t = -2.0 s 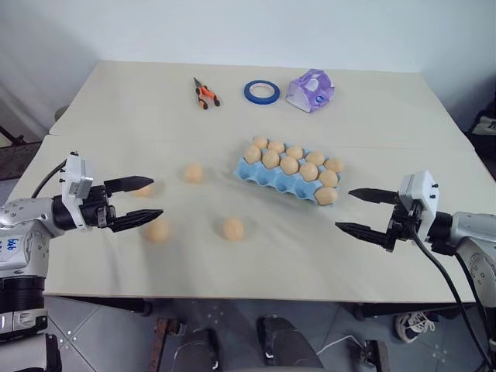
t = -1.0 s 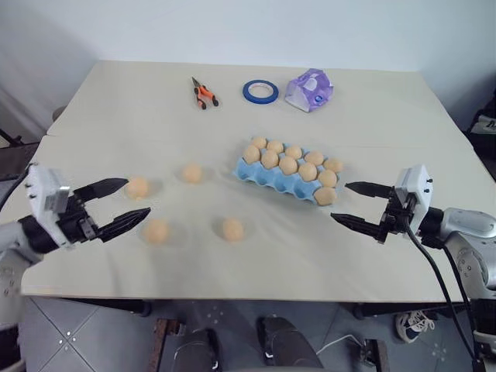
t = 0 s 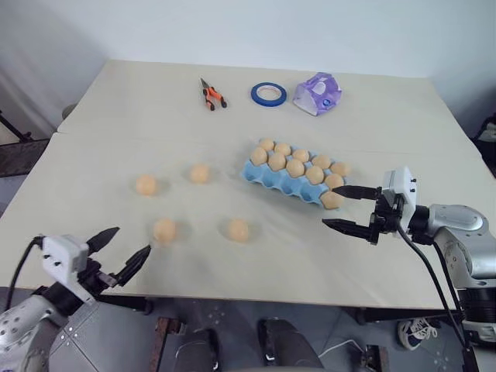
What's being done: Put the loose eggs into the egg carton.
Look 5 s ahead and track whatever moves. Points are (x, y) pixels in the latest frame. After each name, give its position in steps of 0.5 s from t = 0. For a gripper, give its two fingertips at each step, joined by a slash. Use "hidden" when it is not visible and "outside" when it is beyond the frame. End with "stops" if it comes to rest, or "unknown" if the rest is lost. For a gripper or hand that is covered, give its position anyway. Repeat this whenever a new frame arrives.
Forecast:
brown egg: (165, 230) (163, 229) (164, 224) (194, 160) (285, 157) (319, 174) (330, 168) (317, 191) stops
left gripper: (119, 228)/(150, 245) (153, 215)/(179, 231) (159, 213)/(181, 224) (191, 150)/(213, 166) (285, 147)/(302, 169) (319, 164)/(334, 186) (331, 158)/(346, 179) (326, 155)/(342, 183) (293, 141)/(306, 171) (218, 167)/(231, 199) (179, 206)/(194, 239)
right gripper: (332, 190)/(322, 221) (337, 197)/(325, 226) (341, 198)/(328, 227) (346, 196)/(330, 225) (357, 202)/(339, 230) (368, 209)/(346, 237) (369, 208)/(346, 236) (369, 207)/(346, 235) (366, 202)/(343, 230) (356, 196)/(336, 224) (355, 194)/(337, 223)

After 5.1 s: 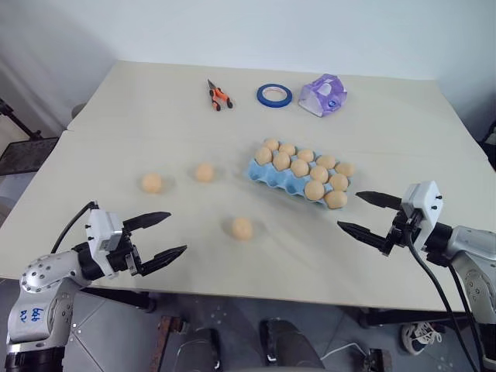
brown egg: (242, 229) (245, 229) (243, 229) (246, 232) (261, 183) (300, 174) (300, 185) stops
left gripper: (171, 214)/(187, 246) (210, 191)/(226, 226) (240, 209)/(254, 239) (257, 217)/(264, 238) (268, 172)/(279, 187) (304, 156)/(320, 173) (291, 161)/(311, 187) (234, 176)/(253, 205) (170, 193)/(191, 220) (176, 178)/(202, 194) (195, 159)/(226, 163)
right gripper: (355, 194)/(337, 222) (352, 191)/(333, 220) (351, 199)/(332, 226) (352, 198)/(332, 226) (353, 200)/(333, 227) (354, 201)/(333, 228) (356, 201)/(335, 227) (354, 197)/(334, 224) (349, 195)/(330, 222) stops

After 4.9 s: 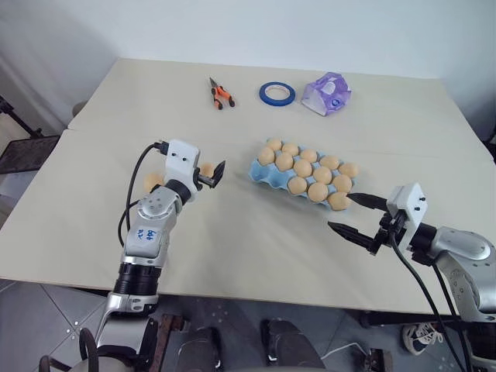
brown egg: (207, 172) (210, 174) (219, 174) (214, 154) (282, 162) (281, 175) (278, 176) stops
left gripper: (194, 157)/(226, 160) (198, 168)/(229, 174) (208, 167)/(230, 174) (206, 146)/(228, 156) (279, 153)/(295, 170) (283, 155)/(299, 178) (251, 129)/(270, 156) (172, 171)/(200, 185) (93, 212)/(129, 215) (110, 190)/(143, 195) (137, 174)/(164, 178)
right gripper: (346, 195)/(327, 222) (346, 198)/(327, 225) (346, 197)/(327, 224) (348, 200)/(329, 226) (350, 199)/(329, 225) (351, 205)/(330, 229) (351, 201)/(330, 226) (348, 197)/(329, 223) (345, 193)/(327, 221) stops

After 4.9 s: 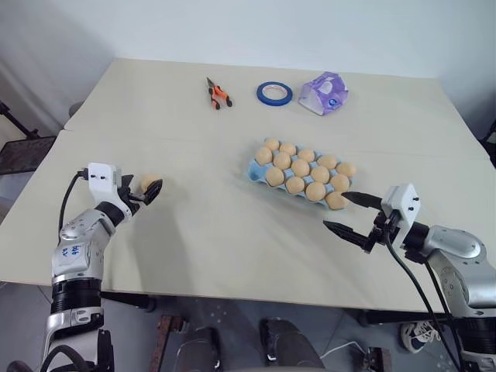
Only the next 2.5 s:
brown egg: (151, 184) (158, 178) (221, 144) (252, 148) (258, 162) (259, 170)
left gripper: (134, 175)/(162, 179) (150, 171)/(172, 176) (218, 134)/(238, 147) (249, 139)/(266, 155) (251, 133)/(268, 151) (244, 120)/(260, 142)
right gripper: (341, 194)/(323, 221) (341, 194)/(323, 221) (343, 196)/(324, 223) (361, 196)/(337, 221) (367, 195)/(340, 220) (366, 188)/(340, 215)

